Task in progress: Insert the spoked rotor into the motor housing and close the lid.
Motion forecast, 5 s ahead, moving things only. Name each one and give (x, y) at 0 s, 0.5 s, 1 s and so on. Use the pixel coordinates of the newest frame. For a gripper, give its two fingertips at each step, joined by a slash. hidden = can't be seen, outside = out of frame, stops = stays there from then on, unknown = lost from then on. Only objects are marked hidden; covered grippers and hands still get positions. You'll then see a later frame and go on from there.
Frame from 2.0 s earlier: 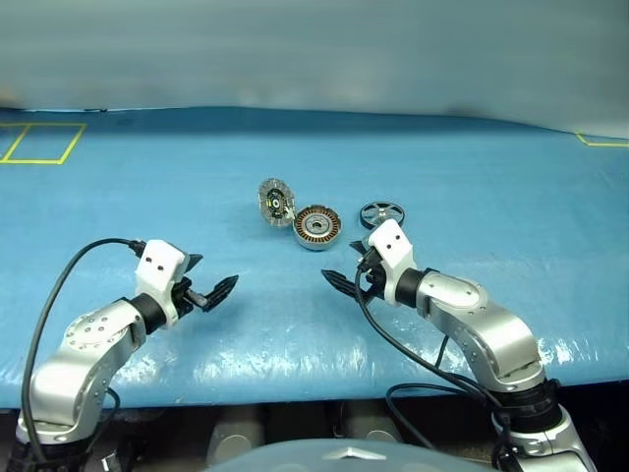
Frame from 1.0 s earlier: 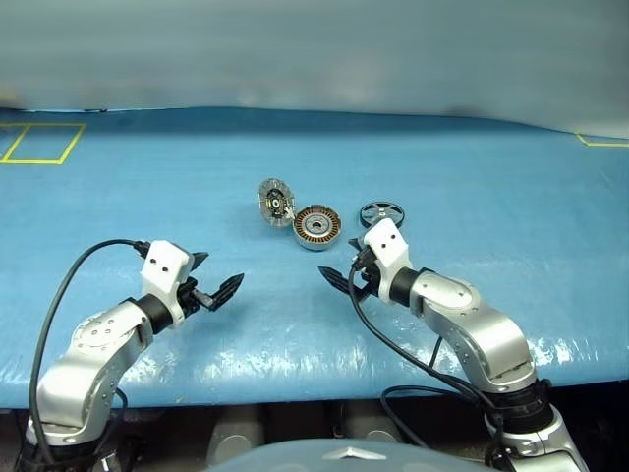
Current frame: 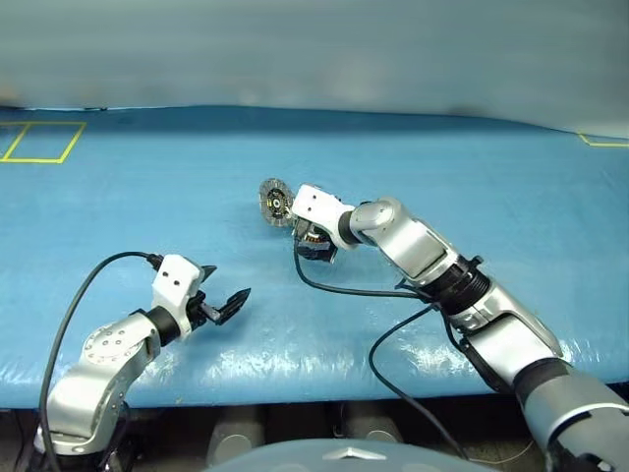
motor housing with attached lid: (301, 216) (301, 216) (301, 216) (301, 216) (279, 233) (273, 252) (273, 257) (272, 260) stops
left gripper: (217, 266)/(252, 288) (227, 272)/(261, 294) (228, 269)/(262, 292) (228, 268)/(262, 291) (223, 268)/(258, 293) (223, 277)/(258, 307) (227, 279)/(261, 309) (231, 280)/(265, 311) stops
right gripper: (298, 251)/(319, 218) (302, 251)/(322, 219) (302, 252)/(322, 220) (302, 252)/(320, 222) (281, 266)/(298, 240) (275, 288)/(292, 262) (296, 279)/(316, 258) (322, 263)/(347, 249) (358, 248)/(385, 242) (396, 253)/(429, 253) (400, 266)/(431, 265)

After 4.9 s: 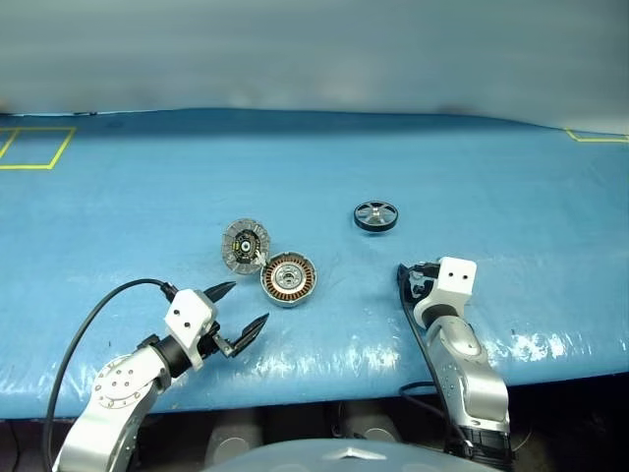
left gripper: (236, 282)/(269, 313) (236, 282)/(269, 314) (234, 284)/(268, 314) (233, 286)/(267, 315) (233, 285)/(266, 315) (234, 284)/(268, 314) (235, 283)/(268, 312) (233, 285)/(268, 314) (239, 295)/(273, 323) stops
right gripper: (400, 264)/(432, 264) (402, 274)/(424, 270) (318, 269)/(333, 258) (279, 272)/(291, 258) (282, 276)/(295, 265) (281, 274)/(295, 262) (277, 269)/(294, 254) (286, 273)/(298, 263) (286, 277)/(296, 269) stops

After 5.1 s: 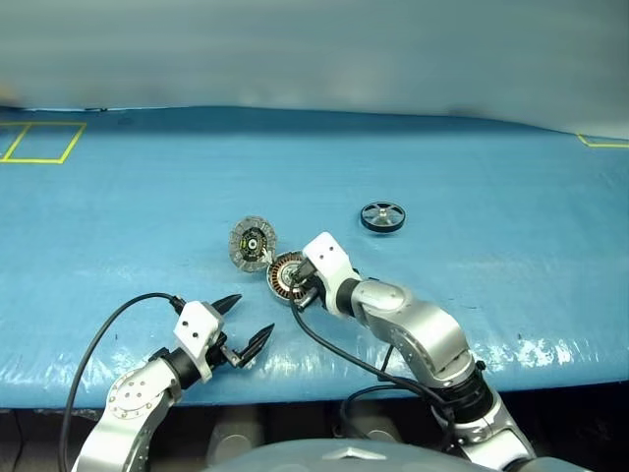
right gripper: (291, 276)/(300, 268) (294, 275)/(304, 265) (349, 216)/(366, 202) (374, 218)/(390, 204) (377, 228)/(395, 211) (370, 233)/(393, 213) (364, 236)/(391, 214) (364, 234)/(386, 214) (368, 232)/(388, 213) (370, 227)/(389, 210) (370, 224)/(386, 209)

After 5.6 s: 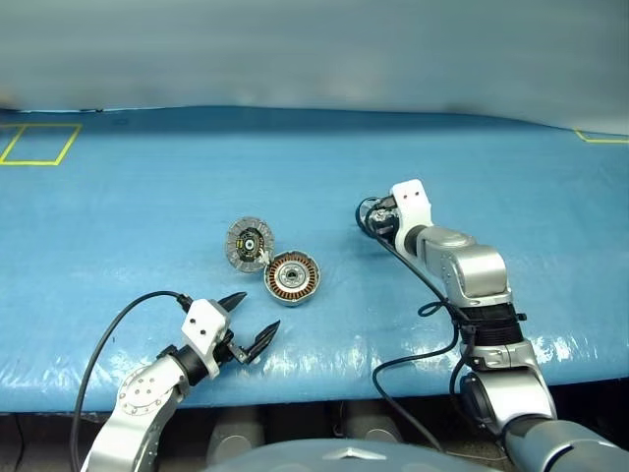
spoked rotor: (377, 217) (376, 216) (376, 216) (377, 216) (376, 216) (375, 216) (375, 216) (373, 212) (363, 224) (343, 266) (345, 272)
right gripper: (370, 221)/(383, 208) (369, 223)/(382, 209) (367, 223)/(380, 208) (365, 225)/(380, 210) (363, 228)/(386, 208) (363, 227)/(384, 209) (363, 224)/(377, 209) (361, 217)/(371, 205) (357, 224)/(364, 215) (349, 264)/(357, 255) (352, 259)/(364, 246)

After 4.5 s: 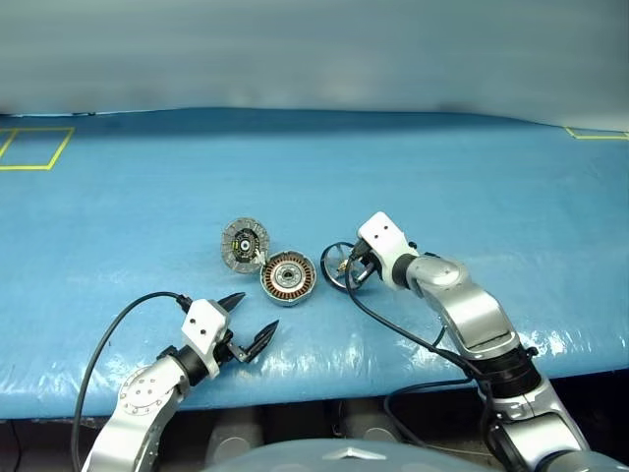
spoked rotor: (343, 266) (345, 272) (347, 272) (349, 272) (351, 272) (351, 271) (353, 242) (327, 218) (308, 196) (303, 169) (299, 174)
left gripper: (246, 292)/(279, 320) (245, 291)/(279, 319) (245, 292)/(278, 320) (245, 291)/(278, 320) (244, 292)/(277, 320) (245, 291)/(277, 319) (246, 291)/(278, 319) (253, 281)/(287, 310) (258, 262)/(292, 287) (255, 239)/(285, 258) (240, 210)/(268, 226)
right gripper: (349, 264)/(357, 255) (352, 259)/(364, 246) (342, 267)/(354, 253) (321, 305)/(329, 285) (334, 308)/(345, 284) (342, 301)/(348, 285) (335, 262)/(345, 251) (307, 220)/(318, 216) (300, 178)/(310, 175) (311, 133)/(319, 129) (307, 138)/(314, 134)

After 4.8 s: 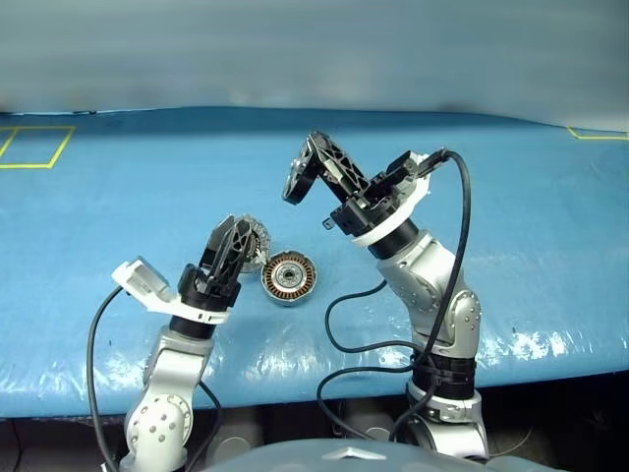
spoked rotor: (301, 171) (296, 179) (296, 181) (299, 176) (296, 170) (289, 163) (268, 178) (210, 199) (181, 234) (192, 266) (199, 274)
left gripper: (232, 215)/(250, 221) (252, 202)/(295, 234) (255, 179)/(301, 213) (260, 165)/(306, 198) (276, 173)/(296, 195) (272, 172)/(283, 192) (251, 187)/(262, 203) (195, 207)/(207, 221) (169, 240)/(181, 255) (184, 271)/(192, 287) (197, 276)/(220, 308)
right gripper: (311, 135)/(317, 131) (303, 144)/(310, 139) (300, 147)/(307, 142) (307, 142)/(314, 137) (309, 137)/(316, 133) (307, 151)/(316, 130) (311, 169)/(315, 158) (303, 186)/(305, 182) (295, 211)/(301, 208) (299, 232)/(311, 228) (300, 260)/(313, 248)

